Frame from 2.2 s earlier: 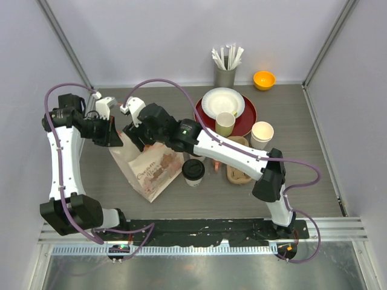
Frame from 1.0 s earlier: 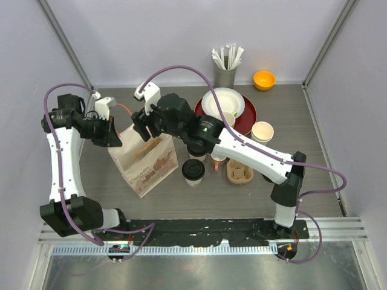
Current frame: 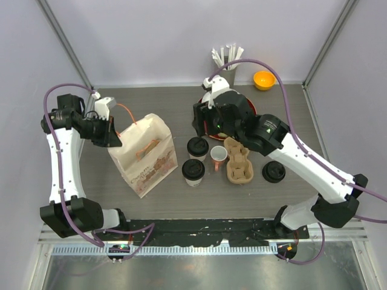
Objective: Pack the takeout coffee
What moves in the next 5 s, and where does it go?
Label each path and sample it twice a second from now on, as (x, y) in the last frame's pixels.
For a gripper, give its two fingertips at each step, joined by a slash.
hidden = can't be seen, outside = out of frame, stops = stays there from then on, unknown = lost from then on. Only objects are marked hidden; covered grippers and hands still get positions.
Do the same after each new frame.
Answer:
coffee cup with black lid: (198, 149) (198, 148) (198, 147) (198, 146) (197, 145) (196, 145) (180, 128) (159, 107) (157, 135) (157, 142) (158, 149)
robot's left gripper: (122, 144)/(122, 144) (122, 145)/(122, 145) (123, 145)/(123, 145) (123, 145)/(123, 145) (122, 145)/(123, 146) (122, 145)/(123, 146) (122, 145)/(123, 145) (124, 145)/(124, 145) (125, 141)/(126, 141) (130, 145)/(130, 145) (130, 146)/(130, 146)
robot's right gripper: (193, 124)/(208, 118) (203, 146)/(214, 142) (202, 145)/(210, 142) (199, 137)/(207, 134) (200, 138)/(206, 136) (203, 138)/(203, 137) (199, 114)/(199, 114) (171, 99)/(171, 99) (164, 126)/(164, 126) (162, 134)/(162, 134) (166, 142)/(166, 142)

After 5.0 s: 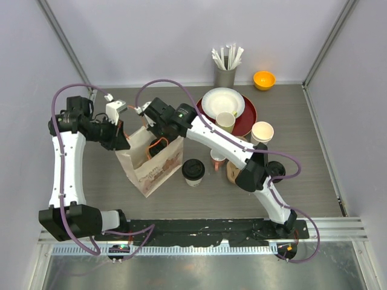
robot's right gripper: (166, 142)/(166, 142) (167, 144)/(167, 144) (165, 145)/(169, 141) (163, 150)/(172, 142) (160, 147)/(173, 135) (158, 143)/(173, 131) (155, 135)/(171, 122) (155, 133)/(172, 121) (153, 127)/(169, 114) (162, 121)/(180, 106) (191, 144)/(204, 135)

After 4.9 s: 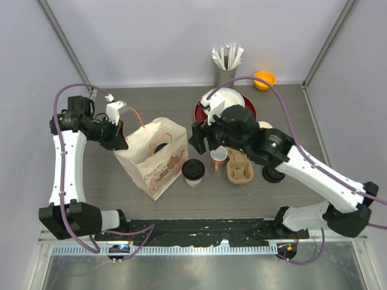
coffee cup with black lid: (193, 172) (193, 172) (193, 172) (192, 170) (193, 134) (173, 108) (140, 142) (139, 156) (140, 157) stops
robot's right gripper: (190, 140)/(204, 129) (199, 163)/(208, 160) (199, 167)/(204, 165) (201, 165)/(201, 165) (206, 131)/(206, 131) (184, 99)/(184, 99) (147, 131)/(147, 131) (146, 145)/(146, 145) (143, 150)/(143, 149) (148, 148)/(148, 148) (149, 145)/(149, 145)

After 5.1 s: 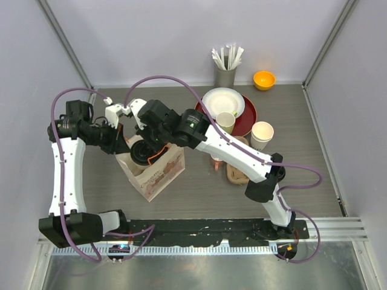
coffee cup with black lid: (143, 155) (141, 159) (139, 163) (141, 166) (141, 167) (141, 167) (141, 174) stops
robot's left gripper: (130, 149)/(130, 150) (130, 149)/(130, 150) (129, 150)/(129, 150) (127, 148)/(129, 149) (122, 137)/(130, 140) (108, 124)/(125, 127) (99, 116)/(115, 117) (100, 118)/(116, 118) (101, 119)/(117, 119) (102, 120)/(117, 121) (103, 122)/(118, 122)
robot's right gripper: (150, 144)/(150, 144) (147, 154)/(147, 153) (145, 154)/(145, 154) (149, 158)/(149, 158) (149, 158)/(149, 158) (149, 157)/(149, 157) (144, 164)/(144, 164) (147, 169)/(147, 169) (146, 171)/(149, 164) (137, 159)/(147, 143) (136, 145)/(150, 127)

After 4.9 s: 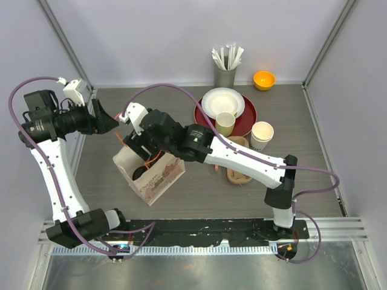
white wrapped straw: (232, 65) (232, 65) (232, 65) (232, 65) (232, 65) (232, 65) (232, 65) (233, 65) (233, 57) (211, 62) (182, 83)
robot's left gripper: (103, 122)/(118, 122) (103, 123)/(118, 123) (100, 125)/(116, 125) (96, 127)/(113, 127) (96, 125)/(112, 124) stops
robot's right gripper: (136, 148)/(149, 130) (145, 128)/(163, 111) (204, 83)/(228, 77) (242, 67)/(258, 66) (241, 65)/(249, 68) (239, 51)/(245, 52) (236, 60)/(239, 61) (239, 61)/(239, 61) (243, 45)/(243, 45) (252, 20)/(252, 20) (209, 66)/(209, 66)

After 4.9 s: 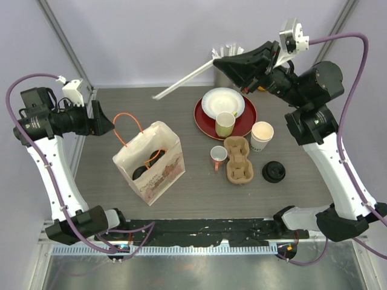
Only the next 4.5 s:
white wrapped straw: (184, 79) (162, 121) (150, 149) (151, 153) (152, 153) (146, 140) (148, 143) (150, 147) (153, 146) (154, 145)
robot's right gripper: (215, 59)/(215, 59) (169, 109)/(169, 109) (147, 131)/(147, 131) (144, 136)/(144, 136) (146, 135)/(146, 135) (145, 121)/(145, 121) (140, 127)/(140, 127) (149, 129)/(151, 127) (162, 100)/(178, 89) (233, 49)/(244, 50)

